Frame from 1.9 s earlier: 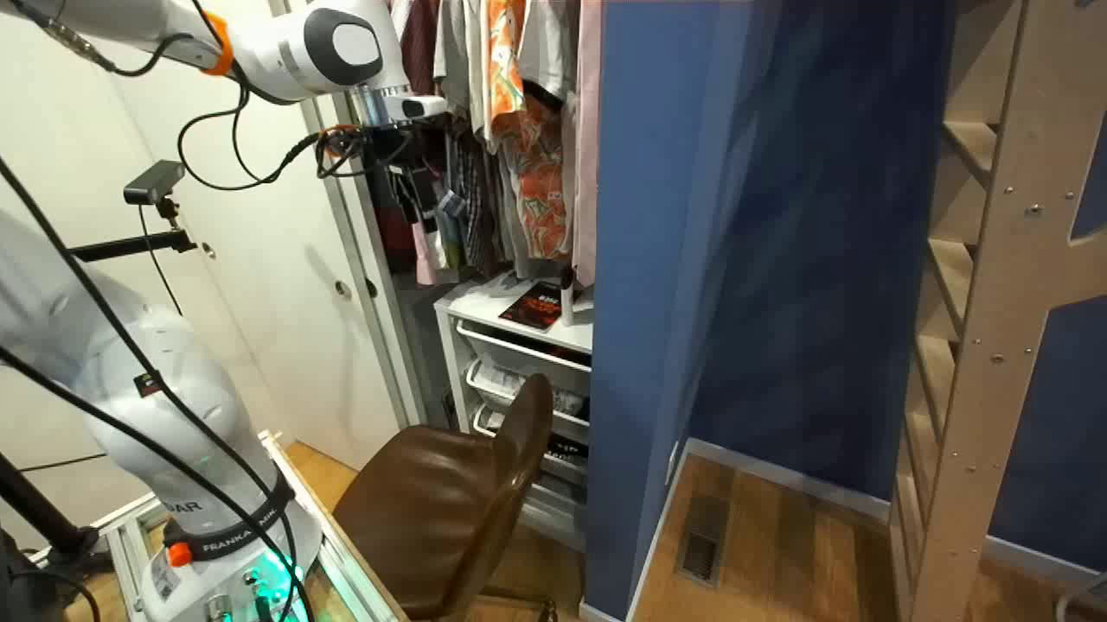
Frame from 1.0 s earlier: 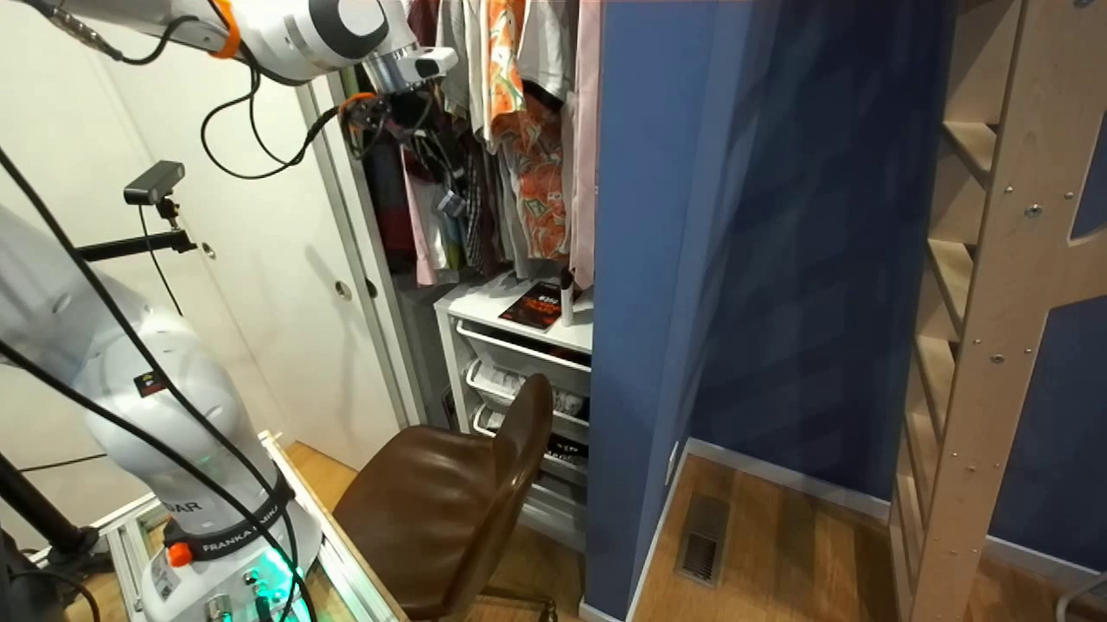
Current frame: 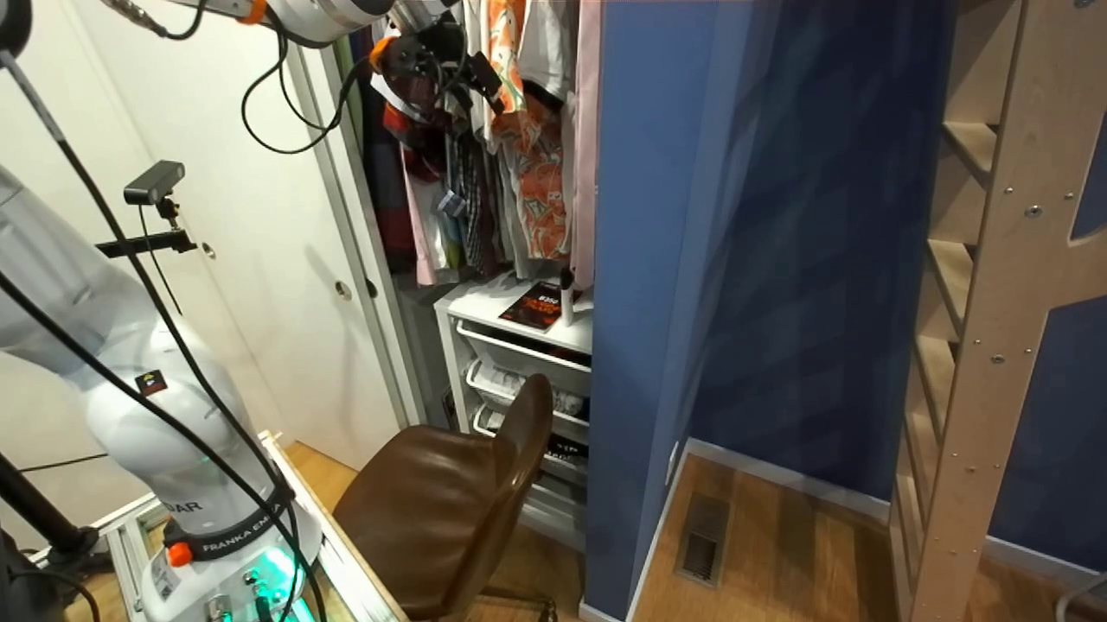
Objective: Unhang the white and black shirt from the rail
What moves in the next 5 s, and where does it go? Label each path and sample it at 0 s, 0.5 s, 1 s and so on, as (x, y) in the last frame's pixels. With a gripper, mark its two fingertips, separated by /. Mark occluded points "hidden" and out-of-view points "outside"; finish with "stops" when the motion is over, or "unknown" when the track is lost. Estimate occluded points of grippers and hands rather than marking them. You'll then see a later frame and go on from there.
gripper: (501, 109)/(472, 106) (537, 51)/(499, 56) (553, 8)/(512, 18) outside outside outside outside outside outside outside outside

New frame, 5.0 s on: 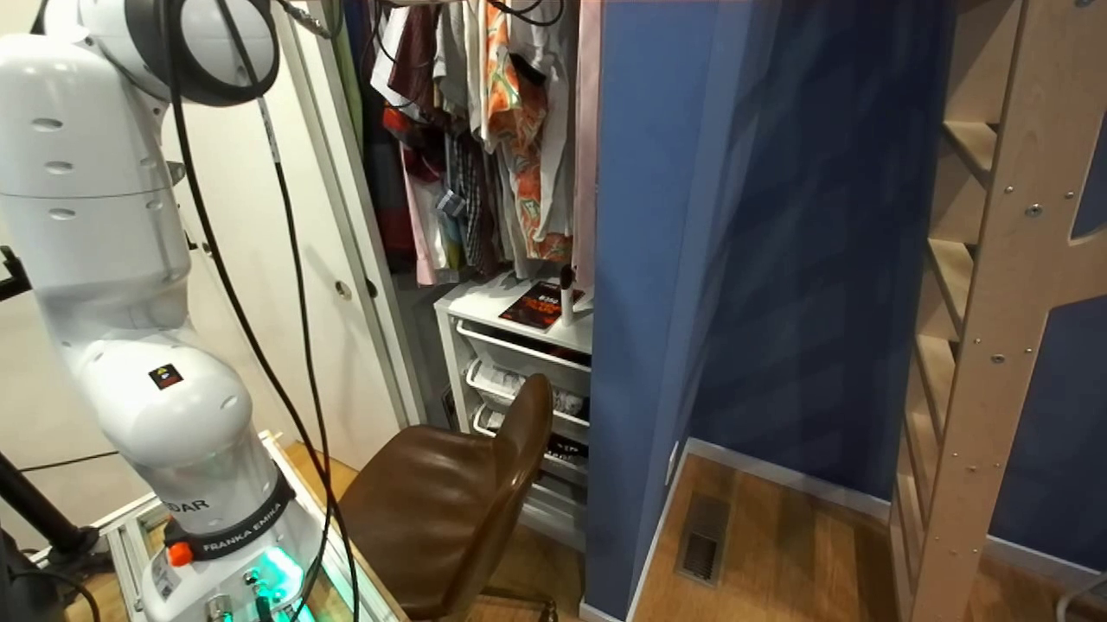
white shirt with black trim: (552, 97) (553, 97) (555, 97) (562, 93) (573, 86) (580, 86) (579, 86) (573, 89) (565, 94) stops

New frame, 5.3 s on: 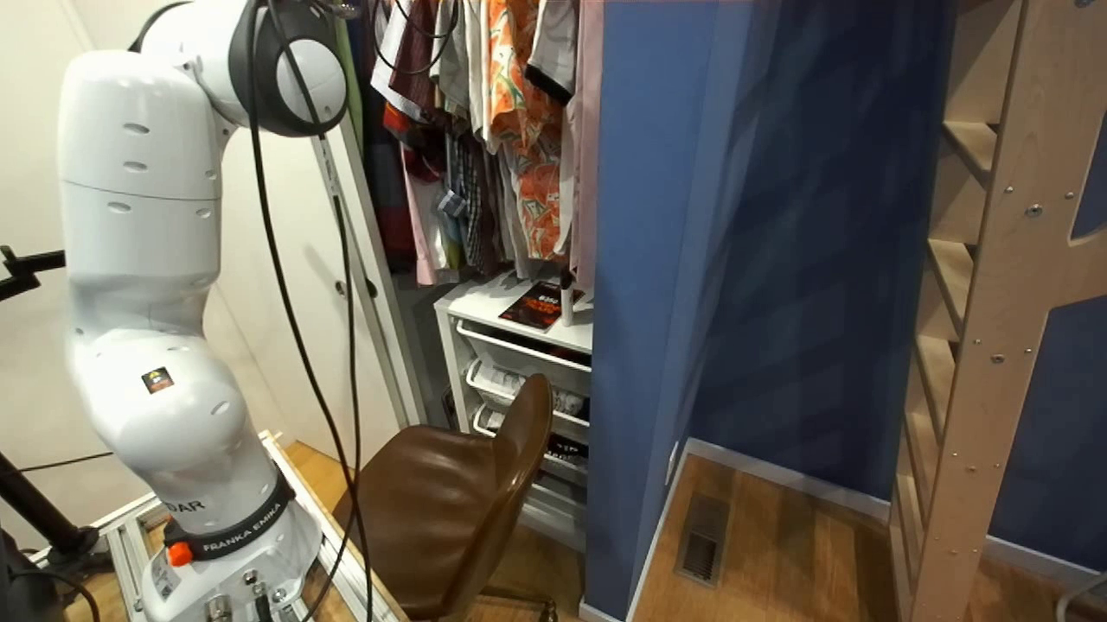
white shirt with black trim: (562, 97) (560, 98) (559, 98) (559, 98) (559, 98) (557, 97) (551, 90) (547, 85) (542, 86) (534, 90) (527, 94)

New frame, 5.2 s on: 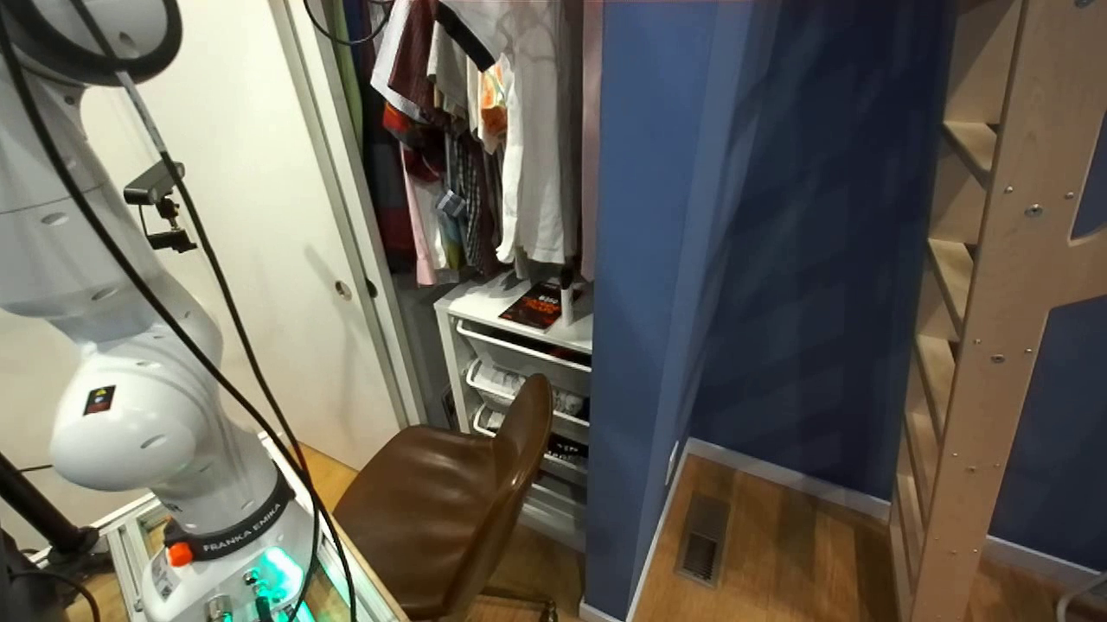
white shirt with black trim: (524, 95) (515, 103) (509, 111) (504, 117) (502, 119) (500, 126) (482, 138) (448, 166) (433, 191) (440, 214) (446, 243)
wooden hanger: hidden hidden hidden hidden hidden hidden hidden hidden (461, 27) (467, 52) (474, 87)
gripper: outside outside outside outside outside outside outside outside (443, 33)/(432, 28) (450, 55)/(440, 50) (460, 96)/(450, 91)

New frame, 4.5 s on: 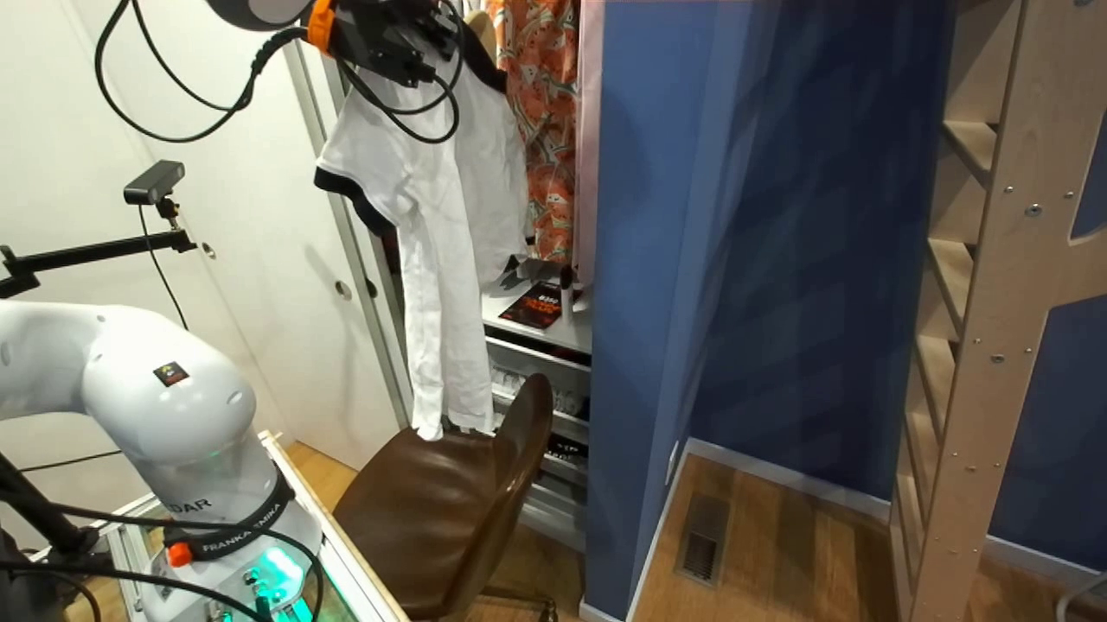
white shirt with black trim: (439, 213) (446, 241) (449, 275) (460, 293) (477, 308) (492, 328) (500, 344) (506, 357) (513, 371) (517, 374) (519, 378)
wooden hanger: (467, 50) (473, 83) (484, 132) (499, 147) (519, 162) (538, 193) (547, 213) (554, 227) (562, 245) (571, 253) (576, 265)
gripper: (450, 54)/(440, 50) (459, 93)/(449, 88) (469, 147)/(460, 140) (478, 170)/(469, 164) (501, 174)/(491, 168) (516, 207)/(507, 201) (533, 235)/(524, 230) (536, 245)/(527, 240) (544, 266)/(534, 262) (561, 267)/(552, 264) (563, 283)/(555, 280)

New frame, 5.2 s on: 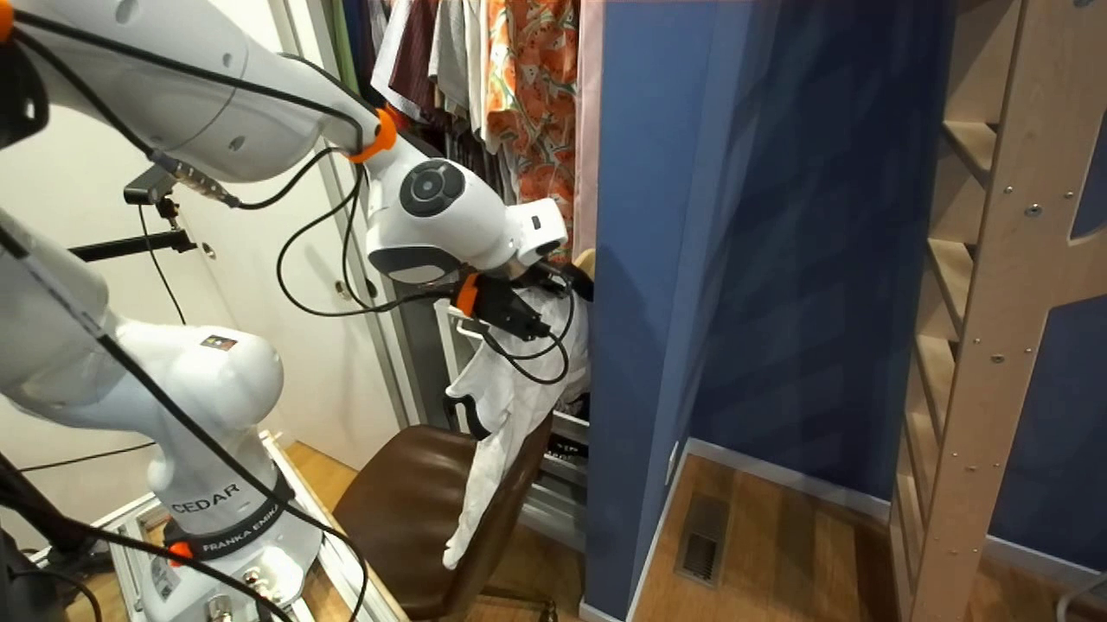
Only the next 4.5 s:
white shirt with black trim: (521, 380) (523, 390) (526, 402) (526, 422) (526, 442) (526, 453) stops
wooden hanger: (578, 271) (578, 284) (577, 299) (568, 328) (560, 358) (555, 373) stops
gripper: (563, 292)/(554, 289) (565, 310)/(556, 307) (582, 329)/(555, 320) (599, 337)/(558, 324) (612, 342)/(570, 330) (616, 336)/(574, 324) (612, 314)/(568, 305) (570, 252)/(522, 247) (521, 223)/(474, 210) (489, 231)/(445, 213)

